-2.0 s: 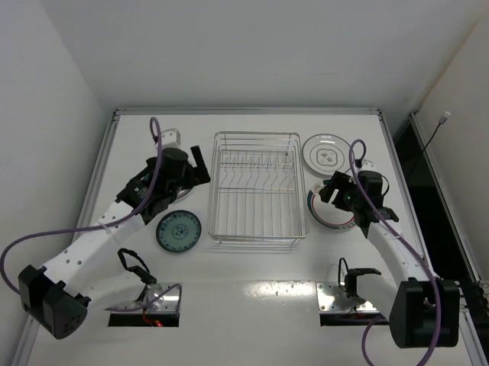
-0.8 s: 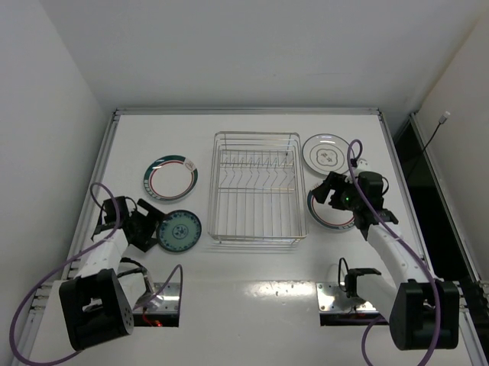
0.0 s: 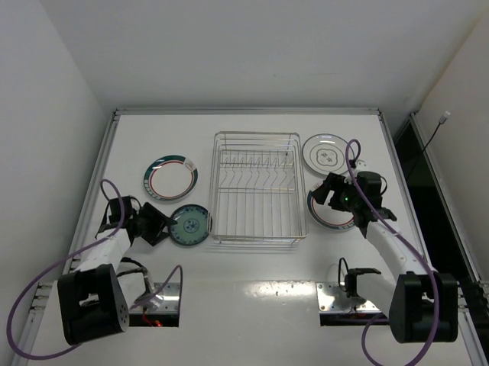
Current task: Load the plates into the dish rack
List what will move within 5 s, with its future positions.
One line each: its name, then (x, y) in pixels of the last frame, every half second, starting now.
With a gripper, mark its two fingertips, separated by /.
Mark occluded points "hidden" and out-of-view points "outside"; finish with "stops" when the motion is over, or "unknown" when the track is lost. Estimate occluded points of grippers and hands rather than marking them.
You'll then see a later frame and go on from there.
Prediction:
small blue-green patterned plate: (189, 225) (195, 221) (184, 193) (185, 168) (210, 173) (235, 181) (254, 188) (272, 165) (294, 151) (289, 163) (289, 168)
robot's left gripper: (170, 232)/(176, 223) (179, 232)/(182, 228) (173, 219)/(173, 219) (166, 177)/(166, 177) (186, 179)/(186, 179) (214, 187)/(214, 187) (234, 192)/(234, 192) (217, 181)/(235, 174) (198, 190)/(220, 183) (190, 189)/(213, 181) (175, 182)/(201, 175)
robot's right gripper: (313, 193)/(328, 198) (313, 193)/(328, 198) (313, 195)/(328, 199) (304, 190)/(318, 191) (285, 194)/(286, 196) (264, 188)/(268, 184) (260, 192)/(264, 191) (279, 155)/(280, 155) (304, 157)/(306, 157) (297, 161)/(298, 161) (299, 152)/(314, 154)

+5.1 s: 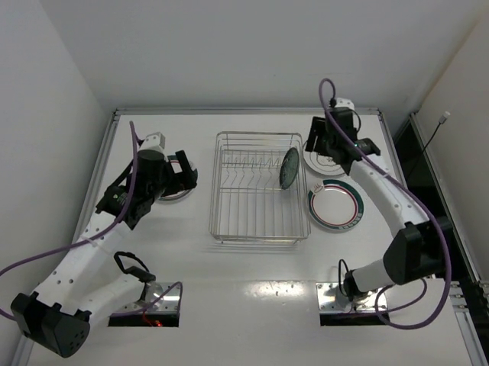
white plate with thin dark rim: (327, 155) (327, 155) (323, 151) (323, 151) (322, 150) (323, 150) (324, 143) (314, 129) (297, 139) (287, 147) (290, 146)
robot's left gripper: (168, 181)/(194, 175) (159, 189)/(187, 185) (156, 186)/(184, 183) (153, 186)/(182, 183) stops
robot's right gripper: (312, 143)/(328, 147) (354, 157)/(366, 168) (348, 168)/(353, 174) (346, 168)/(351, 176) (342, 157)/(348, 166) (335, 159)/(335, 159) (361, 138)/(361, 138) (332, 135)/(332, 135) (316, 135)/(317, 135) (301, 142)/(301, 142) (308, 137)/(308, 137)

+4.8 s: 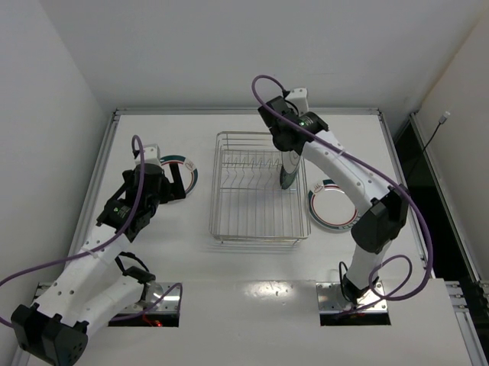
white plate with thin dark rim: (290, 145) (290, 149) (284, 163) stops
white plate with green and red rim: (335, 204) (335, 204) (335, 204) (335, 204) (335, 204) (335, 204) (330, 202) (346, 173) (320, 149) (286, 133) (277, 131)
robot's right gripper: (306, 138)/(306, 138) (304, 142)/(304, 142) (291, 160)/(291, 160) (291, 146)/(310, 148) (356, 192)/(373, 207) (341, 225)/(347, 240) (337, 224)/(337, 225) (358, 192)/(358, 192) (333, 143)/(333, 143) (300, 149)/(300, 149) (292, 139)/(292, 139)

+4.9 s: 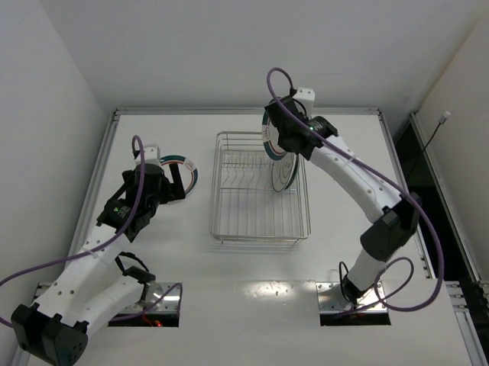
white plate with green and red rim: (277, 130) (280, 134) (279, 142) (276, 155) (274, 162) stops
white plate with green and red rim: (170, 178) (170, 178) (170, 178) (170, 178) (170, 178) (170, 178) (170, 178) (170, 178) (171, 174) (175, 158) (192, 156)
robot's left gripper: (150, 188)/(178, 184) (149, 188)/(178, 183) (149, 187)/(177, 183) (148, 187)/(177, 183) (148, 190)/(177, 185) (126, 201)/(150, 185) (143, 212)/(156, 192) (155, 199)/(161, 186) (159, 190)/(159, 190) (155, 171)/(155, 171) (172, 170)/(172, 170)
robot's right gripper: (293, 139)/(293, 139) (293, 140)/(293, 140) (288, 148)/(288, 148) (280, 166)/(280, 166) (268, 172)/(279, 172) (268, 143)/(287, 146) (267, 156)/(286, 157) (271, 160)/(290, 161) (270, 161)/(288, 162) (244, 168)/(257, 168) (231, 173)/(243, 174)

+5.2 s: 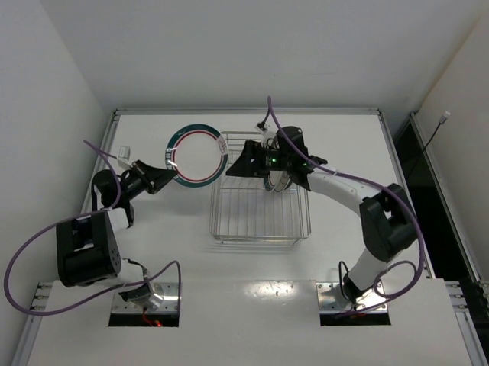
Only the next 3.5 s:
white plate with green and red rim: (197, 156) (209, 156) (250, 140) (274, 145) (270, 150) (265, 158) (266, 162) (266, 162)
robot's left gripper: (177, 172)/(177, 172) (187, 173)/(187, 172) (185, 177)/(188, 167) (185, 182)/(189, 171) stops
robot's right gripper: (228, 173)/(240, 174) (225, 165)/(225, 165) (273, 149)/(273, 149) (288, 153)/(288, 153) (281, 156)/(281, 156) (267, 169)/(273, 169) (265, 141)/(290, 143) (286, 172)/(312, 170)

